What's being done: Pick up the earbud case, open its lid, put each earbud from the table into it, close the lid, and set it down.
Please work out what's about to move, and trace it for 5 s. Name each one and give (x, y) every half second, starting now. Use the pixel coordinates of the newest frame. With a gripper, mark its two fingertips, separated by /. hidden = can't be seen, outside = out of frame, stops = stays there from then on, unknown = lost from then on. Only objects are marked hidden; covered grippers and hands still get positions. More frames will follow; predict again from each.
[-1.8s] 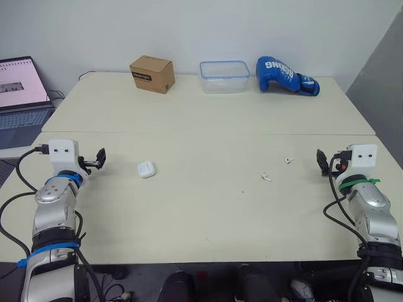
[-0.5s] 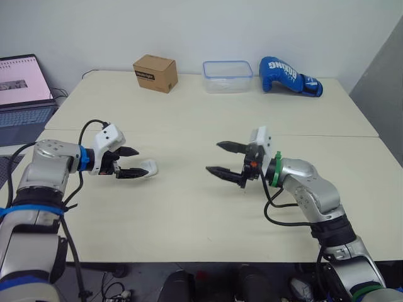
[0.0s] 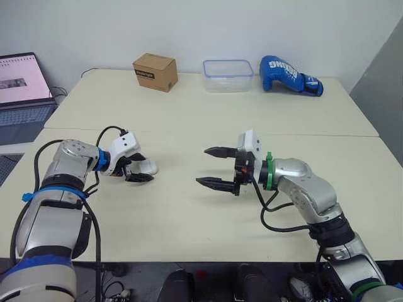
white earbud case: (148, 167) (162, 162) (182, 148) (201, 134) (223, 124) (234, 131) (220, 149) (216, 148) (216, 148) (216, 145) (214, 139)
left gripper: (154, 178)/(145, 159) (167, 170)/(161, 153) (185, 158)/(181, 138) (202, 147)/(201, 123) (214, 140)/(213, 111) (215, 142)/(211, 115) (212, 149)/(211, 134) (213, 154)/(215, 139) (213, 152)/(215, 143) (214, 151)/(212, 144) (213, 146)/(208, 141)
right gripper: (196, 179)/(204, 152) (213, 143)/(229, 125) (208, 139)/(222, 125) (203, 134)/(215, 125) (211, 129)/(221, 124) (224, 135)/(233, 130) (215, 155)/(222, 147) (211, 154)/(218, 145) (211, 153)/(218, 145) (213, 149)/(226, 133) (223, 153)/(237, 134)

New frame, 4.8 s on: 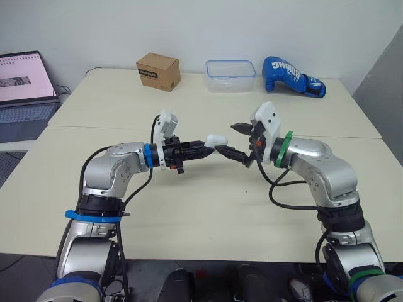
white earbud case: (216, 143) (210, 133) (204, 122) (205, 118) (203, 119) (202, 125) (202, 127) (210, 130) (216, 121) (219, 119) (219, 117)
white earbud: hidden hidden (273, 179) (278, 180) hidden hidden hidden (257, 129) (228, 109) (216, 110) (216, 114)
left gripper: (214, 150)/(210, 144) (210, 140)/(205, 135) (207, 131)/(200, 126) (208, 128)/(201, 123) (207, 128)/(200, 124) (205, 135)/(198, 130) (205, 136)/(198, 132) (212, 138)/(206, 134) (219, 130)/(212, 126) (222, 127)/(215, 123) (223, 126)/(216, 122)
right gripper: (215, 147)/(230, 126) (235, 163)/(248, 146) (255, 178)/(265, 165) (275, 181)/(279, 176) (349, 216)/(349, 209) (359, 223)/(360, 218) (358, 223)/(357, 216) (275, 149)/(278, 143) (225, 107)/(231, 103) (214, 107)/(220, 104) (215, 110)/(221, 108)

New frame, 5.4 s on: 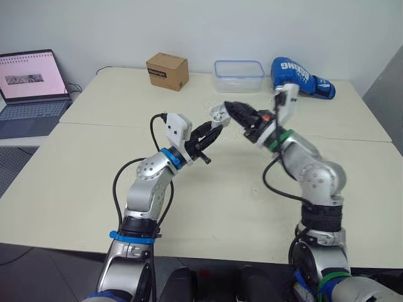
white earbud case: (220, 116) (213, 123) (215, 122) (215, 121) (215, 122) (210, 132) (213, 130) (213, 133) (212, 135) (215, 138) (215, 139)
white earbud: (218, 116) (211, 123) (213, 122) (212, 121) (213, 122) (207, 132) (211, 130) (211, 133) (210, 135) (212, 138) (212, 139)
white earbud: hidden (296, 162) (298, 162) (298, 162) (298, 161) (340, 190) (343, 200) (344, 208) (344, 210) hidden (350, 216)
left gripper: (223, 125)/(216, 121) (216, 132)/(209, 128) (217, 131)/(210, 126) (217, 131)/(210, 126) (218, 131)/(211, 126) (212, 141)/(205, 137) (215, 140)/(209, 135) (215, 142)/(209, 137) (215, 144)/(208, 139) (217, 146)/(210, 142) (217, 147)/(210, 143)
right gripper: (224, 102)/(229, 102) (285, 154)/(292, 145) (293, 166)/(297, 157) (294, 167)/(299, 158) (295, 164)/(298, 159) (337, 193)/(341, 188) (341, 209)/(351, 199) (339, 208)/(349, 195) (338, 204)/(344, 199) (336, 207)/(340, 204) (342, 207)/(345, 204)

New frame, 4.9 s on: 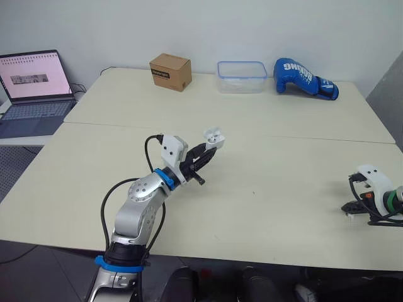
white earbud case: (215, 138) (215, 139) (217, 143) (217, 144) (216, 145) (216, 145) (219, 145) (221, 150) (222, 148) stops
white earbud: (212, 138) (212, 139) (215, 143) (214, 144) (213, 145) (213, 145) (217, 145) (219, 150) (220, 148) stops
white earbud: (351, 216) (349, 215) hidden hidden (351, 218) (374, 246) (375, 242) (373, 241) (375, 242) (373, 240) (369, 231)
left gripper: (217, 147)/(210, 143) (217, 148)/(210, 143) (219, 152)/(213, 147) (219, 153)/(212, 148) (219, 154)/(212, 149) (219, 154)/(212, 149) (221, 154)/(215, 149) (223, 159)/(217, 154) (224, 156)/(218, 151) stops
right gripper: (341, 208)/(345, 205) (343, 203)/(346, 199) (343, 216)/(347, 213) (343, 214)/(346, 211) (343, 213)/(347, 209) (337, 209)/(341, 206) (354, 204)/(358, 201) (381, 248)/(383, 223) (376, 254)/(379, 229) (372, 249)/(373, 235) (368, 235)/(370, 228)

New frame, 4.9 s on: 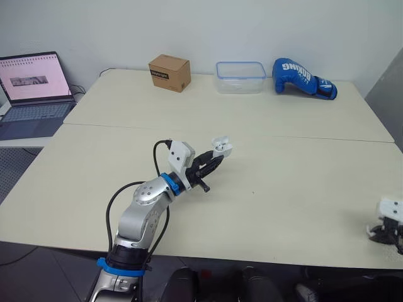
white earbud case: (222, 147) (221, 147) (221, 148) (221, 148) (223, 148) (222, 148) (222, 149) (221, 149) (223, 145) (232, 128) (236, 128)
white earbud: (219, 147) (219, 147) (218, 148) (219, 148) (220, 148) (220, 148) (219, 149) (219, 149) (221, 145) (229, 128) (233, 128)
white earbud: (370, 232) (362, 225) (353, 218) (350, 216) (349, 215) (348, 215) (348, 215) (341, 211) (298, 176) (243, 113) (243, 119)
left gripper: (224, 155)/(217, 150) (223, 156)/(216, 151) (222, 157)/(216, 152) (223, 157)/(217, 152) (225, 157)/(218, 152) (224, 157)/(218, 152) (223, 157)/(217, 152) (223, 158)/(217, 153) (225, 154)/(219, 149) (235, 136)/(228, 131) (239, 137)/(231, 132)
right gripper: (369, 238)/(370, 231) (365, 222)/(367, 217) (361, 206)/(365, 203) (360, 215)/(353, 202) (359, 229)/(338, 203) (357, 227)/(336, 204) (354, 221)/(337, 206) (343, 214)/(337, 208) (299, 179)/(298, 172) (237, 114)/(244, 110) (238, 120)/(244, 116)

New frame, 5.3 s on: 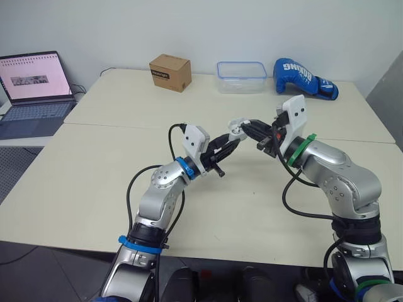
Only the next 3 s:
white earbud case: (238, 130) (236, 130) (250, 148) (253, 158) (244, 163) (238, 167) (235, 172)
white earbud: (236, 130) (234, 130) (247, 147) (251, 155) hidden hidden hidden
white earbud: (245, 125) (241, 129) (255, 147) (260, 156) hidden hidden hidden
left gripper: (241, 139)/(233, 133) (237, 140)/(231, 134) (248, 157)/(243, 149) (250, 166)/(245, 157) (245, 167)/(240, 162) (216, 168)/(207, 161) (172, 169)/(154, 153)
right gripper: (241, 125)/(247, 121) (236, 138)/(256, 123) (244, 132)/(252, 126) (246, 140)/(250, 137) (259, 161)/(267, 151) (268, 171)/(279, 154) (269, 175)/(283, 154)

